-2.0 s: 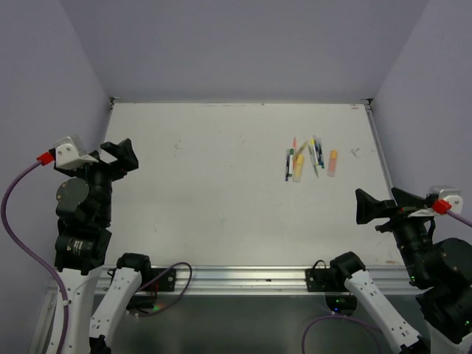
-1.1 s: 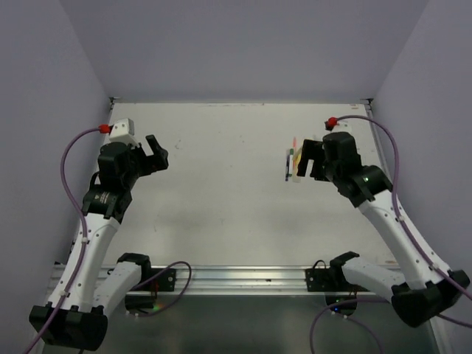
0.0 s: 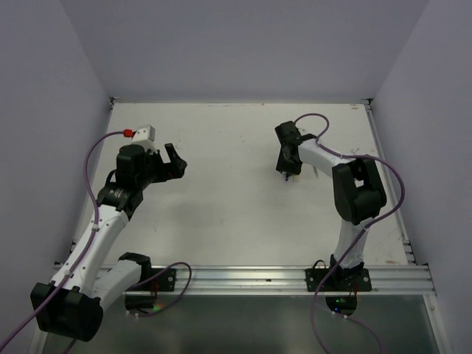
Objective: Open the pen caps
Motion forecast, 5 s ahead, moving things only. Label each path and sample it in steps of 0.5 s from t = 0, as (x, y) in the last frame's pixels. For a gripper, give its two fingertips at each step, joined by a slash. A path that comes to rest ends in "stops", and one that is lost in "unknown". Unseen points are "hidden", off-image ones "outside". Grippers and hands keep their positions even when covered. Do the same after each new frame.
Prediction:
dark blue pen: (287, 165) (285, 165) (273, 164) (235, 164) (217, 163) (214, 164) (212, 164) (213, 163) (217, 167) (233, 198) (231, 193)
clear pen cap: hidden hidden hidden (231, 152) (211, 149) (208, 150) (207, 150) hidden hidden hidden hidden
robot's left gripper: (161, 166)/(185, 163) (162, 167)/(186, 164) (171, 164)/(193, 161) (190, 150)/(208, 146) (202, 144)/(215, 140) (207, 144)/(214, 141) (211, 142)/(212, 142) (210, 139)/(211, 139) (213, 141)/(213, 141) (193, 110)/(194, 110) (204, 141)/(205, 140)
robot's right gripper: (282, 171)/(290, 173) (282, 172)/(288, 173) (276, 166)/(277, 166) (231, 161)/(232, 161) (219, 168)/(219, 168) (215, 168)/(216, 168) (210, 169)/(217, 165) (205, 160)/(210, 157) (211, 164)/(212, 164) (228, 197)/(229, 197) (230, 188)/(231, 188)

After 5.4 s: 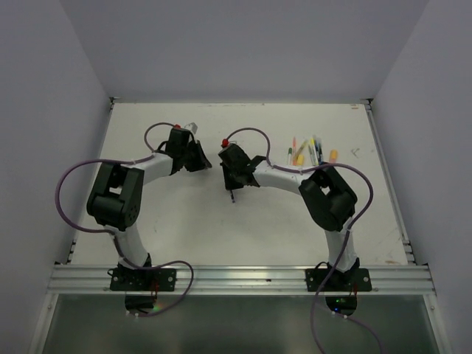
white marker with green end: (288, 161) (288, 161) (288, 161) (288, 161) (288, 161) (288, 161) (284, 161) (250, 162) (225, 166) (217, 169) (214, 169)
green marker cap: (290, 151) (290, 151) (290, 151) hidden hidden hidden hidden (235, 150) (221, 153) (211, 156) (209, 157)
robot's left gripper: (209, 166)/(210, 166) (208, 169)/(213, 168) (200, 168)/(213, 164) (184, 148)/(207, 143) (166, 156)/(190, 152) (162, 160)/(187, 156) (167, 158)/(192, 155) (184, 157)/(206, 154) (199, 154)/(217, 149) (203, 154)/(216, 150) (210, 152)/(213, 151)
robot's right gripper: (227, 186)/(229, 186) (225, 184)/(229, 184) (225, 180)/(238, 178) (270, 153)/(288, 156) (280, 166)/(293, 168) (280, 166)/(292, 169) (285, 165)/(286, 165) (252, 171)/(253, 171) (225, 172)/(225, 172) (218, 174)/(218, 173) (214, 175)/(214, 175)

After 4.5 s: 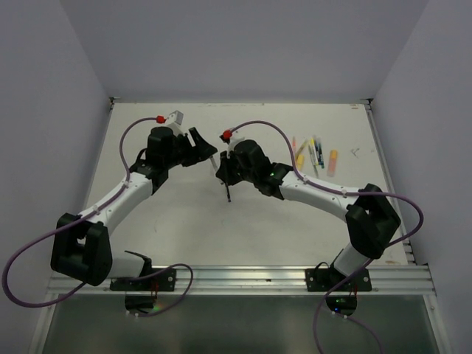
white marker with green end: (217, 169) (214, 169) (212, 169) (211, 168) (212, 169) (217, 171) (220, 172) (227, 188) (242, 203) (252, 198) (249, 194)
robot's left gripper: (203, 154)/(216, 150) (210, 152)/(213, 151) (212, 151)/(213, 150) (213, 145)/(214, 145) (211, 148)/(212, 147) (214, 149)/(215, 149) (216, 150)/(217, 150) (217, 149)/(218, 149) (193, 114)/(194, 114) (219, 150)/(220, 149) (235, 160)/(237, 159)
robot's right gripper: (218, 174)/(218, 173) (214, 175)/(214, 175) (208, 176)/(218, 170) (204, 169)/(214, 164) (206, 169)/(208, 168) (211, 174)/(213, 173) (214, 176)/(216, 174) (216, 176)/(217, 174) (235, 211)/(237, 209) (253, 200)/(255, 200) (256, 200)/(258, 200)

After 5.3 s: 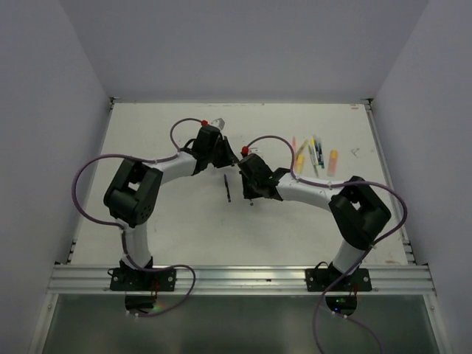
slim orange-pink highlighter pen: (294, 153) (294, 153) (294, 153) (294, 153) (294, 153) (294, 153) (293, 153) (285, 158) (262, 165) (238, 164) (234, 166)
robot's left gripper: (237, 162)/(238, 161) (234, 166)/(238, 165) (218, 148)/(237, 143) (200, 154)/(223, 148) (188, 148)/(213, 143) (179, 155)/(204, 152) (177, 158)/(202, 155) (180, 159)/(205, 157) (199, 151)/(222, 150) (218, 149)/(235, 146) (226, 148)/(233, 146)
robot's right gripper: (245, 193)/(248, 192) (241, 190)/(243, 189) (245, 190)/(248, 189) (240, 185)/(247, 184) (253, 161)/(273, 161) (285, 140)/(297, 142) (287, 147)/(295, 149) (287, 152)/(288, 152) (258, 161)/(259, 161) (234, 161)/(235, 161) (231, 162)/(232, 162)

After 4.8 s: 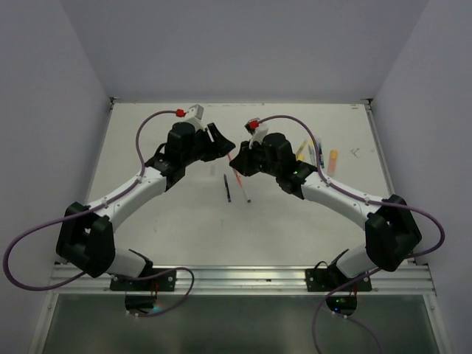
slim orange-pink highlighter pen: (234, 166) (233, 166) (232, 165) (235, 165) (238, 166) (240, 166) (245, 177) (261, 209) (272, 198) (270, 198) (266, 196)
robot's left gripper: (223, 148)/(234, 145) (232, 146)/(232, 146) (232, 145)/(232, 145) (232, 144)/(233, 143) (234, 142)/(234, 142) (235, 143)/(236, 143) (238, 144)/(238, 144) (212, 96)/(212, 96) (239, 130)/(239, 130) (255, 151)/(255, 150) (252, 165)/(253, 164)
robot's right gripper: (231, 162)/(232, 162) (228, 163)/(231, 161) (226, 166)/(227, 165) (229, 168)/(230, 167) (232, 167)/(233, 167) (234, 169)/(235, 168) (236, 170)/(237, 169) (254, 211)/(256, 210) (268, 198)/(269, 198) (266, 197)/(267, 197) (262, 197)/(263, 197)

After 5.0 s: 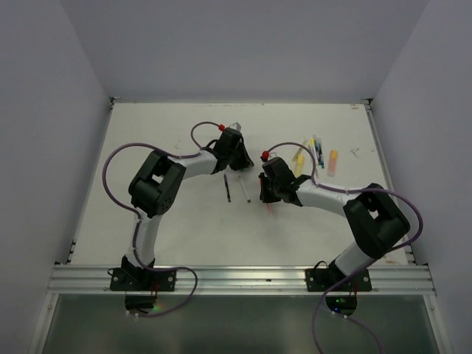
slim olive-yellow highlighter pen: (300, 150) (300, 150) (300, 150) (300, 150) (300, 150) (300, 150) (295, 149) (283, 151) (275, 153) (262, 159) (249, 164)
robot's left gripper: (252, 165)/(253, 165) (250, 166)/(255, 164) (242, 160)/(253, 156) (209, 146)/(233, 140) (187, 159)/(212, 155) (187, 163)/(212, 159) (187, 163)/(212, 159) (186, 164)/(211, 161) (191, 167)/(215, 164) (205, 153)/(229, 153) (225, 146)/(243, 144)
robot's right gripper: (262, 197)/(263, 197) (257, 194)/(258, 194) (254, 189)/(257, 189) (255, 183)/(272, 181) (291, 142)/(301, 144) (297, 146)/(305, 149) (296, 147)/(298, 148) (283, 150)/(285, 150) (274, 152)/(275, 152) (265, 146)/(266, 146) (245, 163)/(247, 162)

